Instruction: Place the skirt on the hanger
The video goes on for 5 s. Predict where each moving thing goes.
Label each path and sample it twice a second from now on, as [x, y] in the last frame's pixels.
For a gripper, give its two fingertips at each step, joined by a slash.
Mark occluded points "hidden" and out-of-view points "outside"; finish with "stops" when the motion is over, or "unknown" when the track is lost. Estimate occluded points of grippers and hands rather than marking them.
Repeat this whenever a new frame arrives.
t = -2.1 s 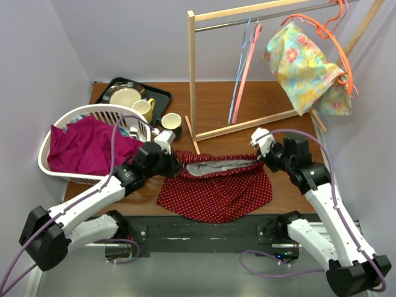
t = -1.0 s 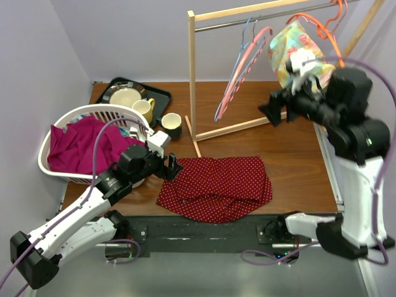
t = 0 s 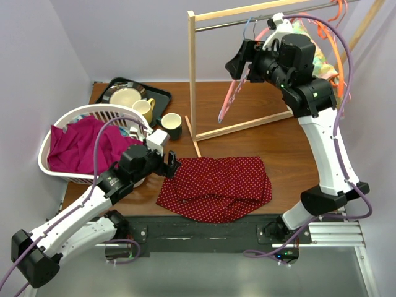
pink hanger with wavy bar: [245, 66] [250, 67] [253, 67] [254, 69] [252, 68] [263, 68] [259, 106] [253, 148] [247, 180] [241, 183] [236, 185]
robot's left gripper: [164, 154]/[180, 163] [164, 154]/[180, 163] [164, 154]/[180, 162] [164, 154]/[180, 162] [164, 154]/[180, 162] [164, 154]/[180, 163] [163, 153]/[181, 164] [179, 152]/[191, 172] [203, 164]/[206, 185] [205, 181]/[205, 183] [208, 178]/[208, 180]
robot's right gripper: [228, 64]/[249, 65] [250, 70]/[270, 70] [257, 70]/[276, 71] [258, 70]/[267, 69] [258, 68]/[261, 68] [270, 66]/[273, 65] [291, 105]/[295, 105] [282, 163]/[284, 161] [254, 179]/[255, 177] [248, 184]/[248, 174] [232, 176]/[231, 171]

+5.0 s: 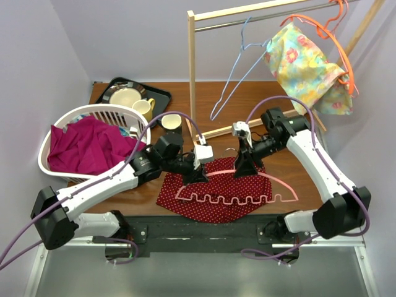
pink hanger with wavy bar: [236, 185] [231, 184] [228, 183] [227, 184] [224, 192] [220, 199] [219, 197] [219, 194] [217, 192] [214, 194] [213, 195]
robot's left gripper: [208, 178]/[208, 180] [203, 177]/[204, 179] [204, 175]/[204, 177] [195, 162]/[202, 175] [183, 184]/[192, 193] [183, 194]/[194, 198] [183, 193]/[195, 197] [186, 175]/[197, 183] [187, 177]/[198, 184] [185, 191]/[197, 194] [177, 193]/[190, 194]
robot's right gripper: [233, 177]/[232, 170] [228, 174]/[227, 172] [227, 179]/[226, 176] [228, 179]/[228, 178] [222, 184]/[222, 184] [216, 192]/[216, 192] [216, 190]/[215, 189] [223, 190]/[222, 189] [215, 183]/[215, 182] [208, 187]/[208, 187] [208, 188]/[208, 188]

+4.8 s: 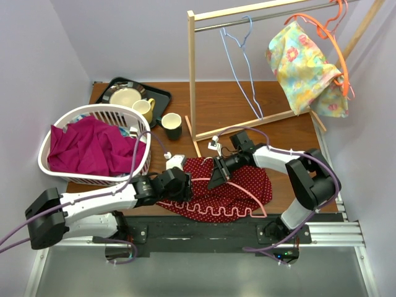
red polka-dot skirt: [215, 187] [215, 187] [215, 187] [214, 190] [213, 193] [212, 195] [213, 195] [214, 195] [215, 196] stops
pink hanger with wavy bar: [213, 195] [213, 195] [212, 194] [214, 191] [216, 189] [218, 186] stops
robot's left gripper: [179, 192]/[192, 194] [178, 194]/[186, 194] [189, 185]/[189, 185] [178, 181]/[178, 181] [154, 199]/[161, 198] [204, 190]/[214, 201] [239, 192]/[245, 206] [241, 194]/[245, 205] [240, 198]/[240, 198] [241, 177]/[242, 177] [248, 192]/[248, 192]
robot's right gripper: [208, 188]/[208, 188] [208, 188]/[208, 187] [208, 187]/[208, 186] [214, 179]/[214, 179] [218, 178]/[218, 178] stops

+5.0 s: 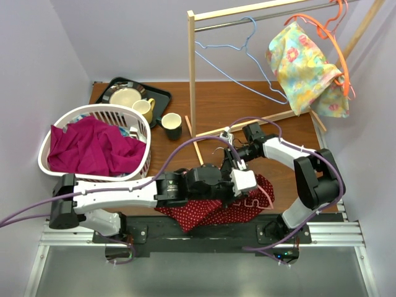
red polka-dot skirt: [215, 199] [221, 198] [234, 200] [247, 188] [261, 176] [272, 165] [274, 171] [275, 174] [279, 174] [272, 178] [257, 184]
pink hanger with wavy bar: [219, 186] [227, 180] [243, 179] [256, 171] [270, 163] [281, 155] [281, 156] [281, 156] [282, 154] [272, 157] [254, 165]
robot's left gripper: [249, 193]/[249, 194] [248, 231]/[248, 231] [250, 239]/[249, 245] [222, 186]/[233, 211] [239, 175]/[251, 192] [279, 187]/[286, 206] [292, 201]/[292, 201] [290, 222]/[290, 222] [264, 203]/[267, 224] [208, 147]/[219, 166] [210, 140]/[217, 166]
robot's right gripper: [217, 177]/[218, 177] [225, 171]/[226, 170] [237, 172]/[238, 170] [256, 157]/[258, 155] [275, 143]/[278, 142] [277, 138]/[280, 137] [277, 140]/[279, 139] [278, 138]/[280, 137] [278, 135]/[280, 134] [268, 148]/[270, 146] [246, 163]/[246, 161]

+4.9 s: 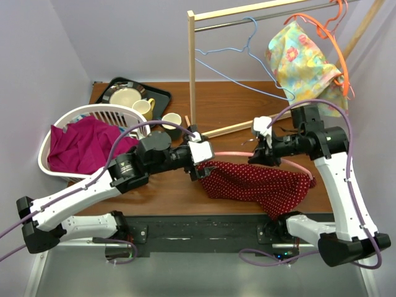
red polka-dot skirt: [258, 184] [247, 183] [226, 185] [214, 190] [233, 184] [262, 172] [275, 166] [279, 163] [291, 140] [282, 121] [279, 89]
pink hanger with wavy bar: [256, 165] [244, 168] [223, 170] [212, 172] [233, 165] [263, 155] [279, 150] [287, 146] [301, 121] [295, 99] [292, 64]
robot's left gripper: [209, 140]/[216, 166] [222, 165]/[222, 174] [204, 169]/[204, 171] [190, 172]/[191, 175] [174, 152]/[185, 173] [178, 161]/[188, 181] [179, 162]/[189, 182] stops
robot's right gripper: [248, 161]/[248, 159] [241, 173]/[241, 170] [240, 179]/[236, 163] [236, 173]/[235, 171] [274, 157]/[275, 155] [295, 157]/[297, 155] [292, 163]/[294, 161] [296, 163]/[299, 163] [308, 143]/[310, 142] [302, 117]/[304, 116] [295, 84]/[298, 83]

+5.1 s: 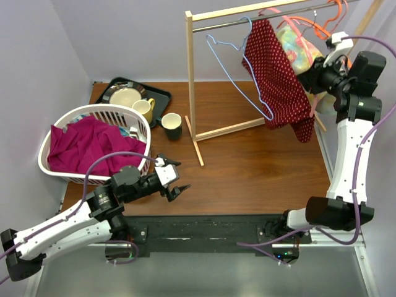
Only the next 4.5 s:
red polka-dot skirt: [279, 80] [280, 72] [286, 76] [288, 79] [287, 78] [289, 79] [293, 78] [290, 80] stops
pink hanger with wavy bar: [292, 55] [298, 47] [303, 52] [304, 53] [306, 52] [305, 51] [304, 51] [301, 51] [303, 52] [304, 54]
floral garment: [308, 68] [310, 63] [312, 65] [314, 65] [314, 63] [317, 62] [315, 61] [314, 62] [315, 66] [316, 69]
robot's left gripper: [181, 164]/[190, 184] [181, 163]/[190, 183] [180, 162]/[190, 182] [175, 158]/[188, 175] [164, 152]/[180, 165] [157, 148]/[175, 159] [136, 135]/[159, 140] [104, 130]/[123, 124] [111, 142]/[122, 137] [114, 143]/[114, 143]
robot's right gripper: [299, 76]/[301, 75] [301, 66]/[303, 66] [298, 66]/[309, 64] [306, 89]/[337, 78] [293, 119]/[302, 114] [315, 115]/[318, 115] [293, 136]/[309, 131] [267, 158]/[277, 149] [266, 161]/[275, 152] [265, 162]/[274, 153]

